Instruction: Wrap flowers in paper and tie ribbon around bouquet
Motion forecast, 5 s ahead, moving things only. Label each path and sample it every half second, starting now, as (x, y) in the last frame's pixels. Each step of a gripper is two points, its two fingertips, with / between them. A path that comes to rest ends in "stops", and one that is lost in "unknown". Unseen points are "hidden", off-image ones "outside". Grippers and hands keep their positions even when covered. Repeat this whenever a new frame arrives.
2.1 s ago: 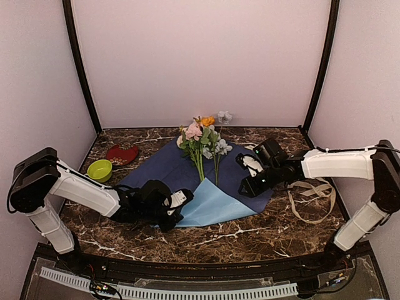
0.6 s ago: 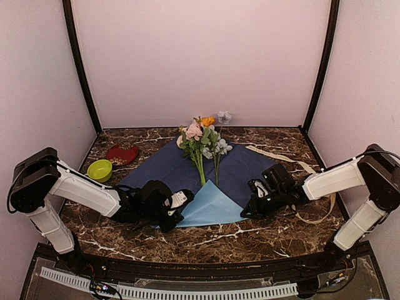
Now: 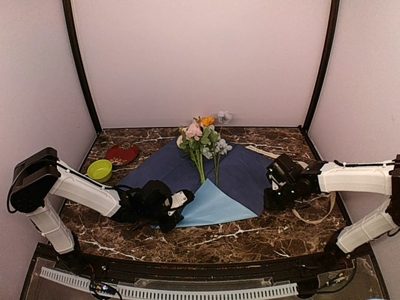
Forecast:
robot's left gripper: (181, 217)/(182, 218) (181, 217)/(181, 218) (188, 194)/(192, 200) (205, 221)/(205, 221) (188, 227)/(188, 227) (170, 229)/(171, 229) (147, 229)/(149, 230) (145, 223)/(162, 220) (157, 218)/(173, 216) (188, 217)/(198, 221) (182, 214)/(192, 219)
robot's right gripper: (264, 206)/(266, 206) (238, 216)/(238, 216) (239, 218)/(240, 218) (239, 218)/(239, 218) (239, 218)/(239, 218) (239, 218)/(239, 218) (239, 218)/(239, 218) (237, 215)/(238, 215) stops

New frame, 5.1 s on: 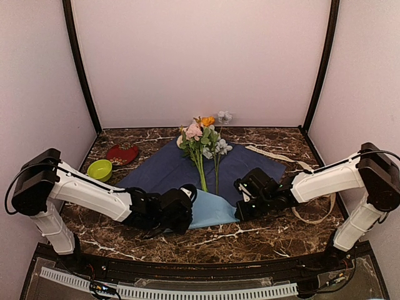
two-tone blue wrapping paper: (199, 182) (199, 183) (199, 183) (199, 183) (199, 182) (199, 182) (199, 181) (198, 181) (198, 181) (198, 181) (206, 178)
robot's left gripper: (183, 216)/(191, 220) (182, 218)/(191, 222) (181, 216)/(190, 220) (172, 207)/(187, 215) (172, 220)/(182, 226) (164, 218)/(177, 225) (128, 230)/(143, 223) (137, 225)/(150, 215) (144, 221)/(153, 213) (148, 219)/(153, 216) (162, 198)/(162, 198)
robot's right gripper: (236, 216)/(238, 215) (228, 207)/(230, 206) (201, 221)/(202, 220) (203, 209)/(204, 209) (202, 209)/(203, 208) (196, 214)/(197, 213) stops

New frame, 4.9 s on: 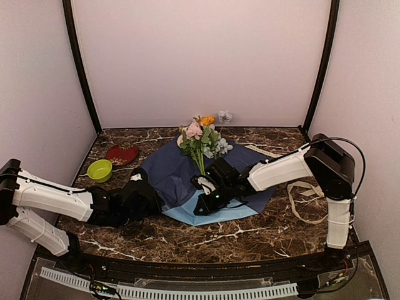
two-tone blue wrapping paper: (206, 179) (209, 176) (215, 176) (214, 178) (208, 178) (205, 178) (206, 177) (201, 179) (201, 180) stops
robot's left gripper: (159, 200)/(160, 200) (178, 186)/(178, 186) (192, 188)/(192, 188) (187, 189)/(188, 189) (148, 214)/(156, 214) (174, 203)/(183, 207) (178, 184)/(193, 192) (182, 197)/(192, 202) (171, 218)/(178, 221) (159, 225)/(166, 227) (157, 226)/(165, 227)
robot's right gripper: (196, 213)/(197, 213) (196, 213)/(197, 213) (200, 212)/(201, 212) (212, 209)/(213, 209) (212, 208)/(213, 208) (212, 208)/(213, 208) (212, 208)/(213, 208) (212, 208)/(213, 208) (211, 209)/(212, 209) (198, 211)/(200, 211) (186, 219)/(187, 219)

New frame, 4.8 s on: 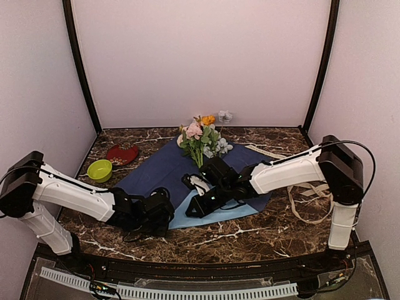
two-tone blue wrapping paper: (199, 181) (198, 181) (198, 181) (198, 181) (198, 181) (198, 181) (202, 179) (212, 177) (220, 177) stops
robot's left gripper: (158, 225)/(166, 227) (147, 226)/(162, 226) (156, 235)/(171, 227) (160, 231)/(169, 221) (158, 225)/(163, 220) (159, 221)/(159, 221) (165, 208)/(166, 208) (190, 201)/(190, 201) (199, 209)/(199, 209) (202, 213)/(203, 213) (203, 213)/(204, 213)
robot's right gripper: (187, 215)/(188, 214) (188, 220)/(189, 220) (188, 220)/(189, 220) (188, 220)/(189, 220) (188, 219)/(189, 219) (189, 219)/(189, 219) (189, 219)/(190, 219) (192, 218)/(193, 218) (207, 209)/(208, 210) (221, 176)/(226, 180) (215, 180)/(220, 184)

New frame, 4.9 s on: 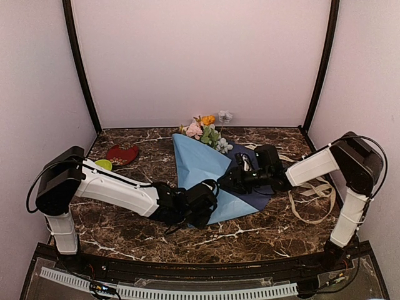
robot's left gripper: (203, 213)/(203, 213) (203, 213)/(204, 213) (229, 193)/(235, 199) (226, 207)/(231, 212) (238, 210)/(245, 219) (208, 186)/(214, 190) (203, 207)/(208, 212) (203, 210)/(209, 215) (204, 210)/(210, 215) (207, 212)/(212, 218) (198, 226)/(203, 234)
robot's right gripper: (218, 181)/(224, 186) (213, 178)/(213, 178) (214, 174)/(214, 174) (219, 168)/(219, 168) (228, 179)/(228, 179) (230, 178)/(230, 178) (234, 172)/(234, 172) (234, 174)/(238, 175) (241, 162)/(246, 161) (224, 205)/(225, 205) (226, 205)/(228, 204)

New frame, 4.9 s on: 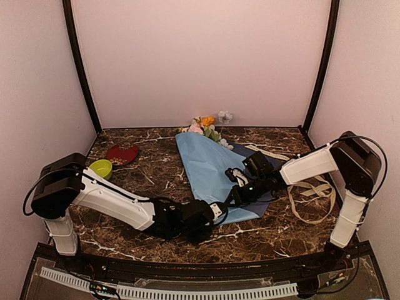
robot's left gripper: (204, 222)/(209, 230) (208, 211)/(212, 218) (209, 212)/(214, 219) (216, 206)/(222, 216) (221, 208)/(225, 216) (218, 210)/(224, 218) stops
robot's right gripper: (226, 205)/(228, 204) (226, 205)/(228, 204) (231, 204)/(233, 204) (237, 204)/(239, 203) (242, 200)/(245, 200) (244, 217)/(246, 217) (263, 212)/(266, 212) (238, 215)/(239, 215) (253, 216)/(260, 214) (258, 195)/(268, 199) (252, 213)/(260, 224)

